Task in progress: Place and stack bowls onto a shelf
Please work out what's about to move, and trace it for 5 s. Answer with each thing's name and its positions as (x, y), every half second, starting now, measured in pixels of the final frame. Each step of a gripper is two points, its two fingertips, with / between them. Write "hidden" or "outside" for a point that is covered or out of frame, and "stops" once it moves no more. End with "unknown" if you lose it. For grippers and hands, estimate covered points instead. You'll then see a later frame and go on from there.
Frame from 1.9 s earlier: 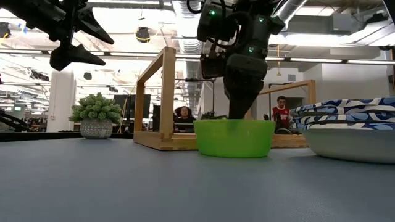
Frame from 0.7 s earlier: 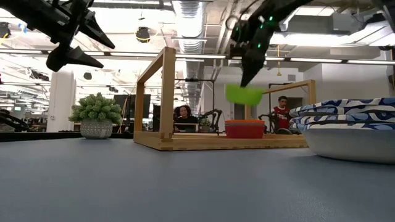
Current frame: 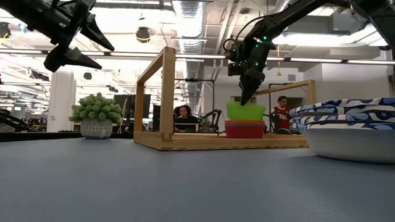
green plastic bowl: (246, 112) (245, 116) (245, 116) (245, 118) (246, 124) stops
robot's right gripper: (241, 105)/(241, 105) (241, 105)/(241, 105) (236, 93)/(236, 93) (239, 103)/(239, 103) (237, 103)/(237, 103) (268, 67)/(268, 69) (333, 67)/(333, 70) (355, 112)/(357, 115) (354, 114)/(356, 116) (368, 95)/(377, 99) outside

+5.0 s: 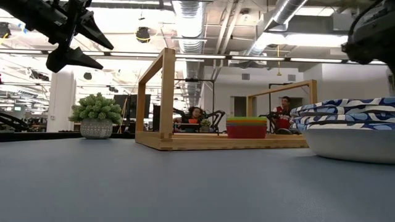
white bowl with blue patterned rim: (369, 119) (369, 119) (367, 117) (365, 110) (326, 92) (246, 79) (207, 98) (198, 117) (194, 127) (195, 130) (195, 131)
robot's right gripper: outside outside outside outside (368, 56)/(368, 56) (270, 68)/(271, 68) (233, 96)/(233, 96) (228, 114)/(228, 115) (223, 113)/(227, 116) (227, 100)/(236, 106) (326, 79)/(335, 80)

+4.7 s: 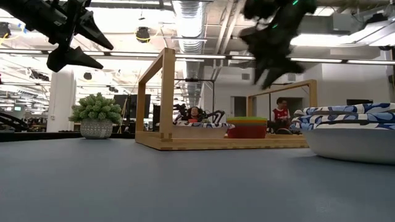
white bowl with blue patterned rim: (371, 126) (371, 126) (371, 126) (371, 126) (365, 123) (365, 123) (365, 124) (358, 120) (321, 98) (284, 77) (238, 79)
robot's right gripper: (252, 85)/(260, 90) (360, 74)/(372, 73) outside outside outside outside outside outside outside (354, 57)/(354, 57) (257, 77)/(257, 77)

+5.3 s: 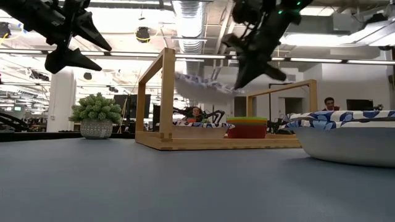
white bowl with blue patterned rim: (206, 89) (200, 100) (199, 107) (199, 115) (197, 125) stops
robot's left gripper: (102, 69)/(111, 51) (102, 69)/(111, 51) (101, 70)/(110, 52) (101, 70)/(110, 53) (101, 70)/(111, 53) (101, 70)/(110, 53) (101, 70)/(110, 53) (99, 72)/(107, 55) (98, 74)/(105, 56) (97, 75)/(104, 58) (95, 76)/(102, 60)
robot's right gripper: (236, 89)/(236, 89) (221, 98)/(221, 98) (227, 102)/(227, 102) (223, 100)/(225, 101) (214, 94)/(220, 98) (261, 75)/(269, 78) (316, 50)/(322, 55) (286, 80)/(296, 87) (290, 98)/(303, 102) (288, 110)/(302, 112) (288, 110)/(301, 112)

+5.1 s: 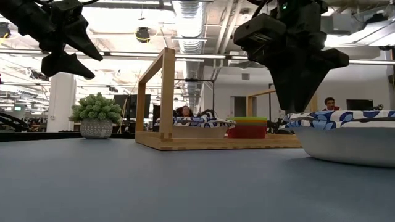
white bowl with blue patterned rim: (367, 134) (367, 134) (368, 133) (356, 114) (342, 91) (290, 78) (229, 69) (207, 83) (194, 103) (195, 109) (193, 123)
white bowl with blue patterned rim: (365, 143) (365, 143) (365, 143) (359, 142) (352, 141) stops
robot's right gripper: (286, 110)/(300, 112) (285, 110)/(300, 112) (284, 120)/(299, 121) (297, 120)/(300, 120) (292, 83)/(292, 83) (254, 38)/(254, 38) (233, 49)/(233, 49) (219, 72)/(219, 72) (209, 88)/(209, 88) (207, 96)/(207, 95) (208, 97)/(206, 96)

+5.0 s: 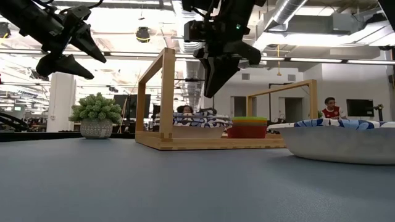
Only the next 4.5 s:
white bowl with blue patterned rim: (351, 141) (351, 141) (351, 141) (351, 141) (351, 141) (351, 141) (347, 131) (298, 65) (241, 20) (222, 18)
robot's right gripper: (208, 97)/(206, 96) (260, 83)/(259, 86) (313, 73)/(312, 77) (305, 93)/(304, 99) (303, 118)/(308, 122) (307, 127)/(309, 129) (313, 125)/(313, 125) (299, 22)/(299, 22) outside (220, 20)/(220, 20)

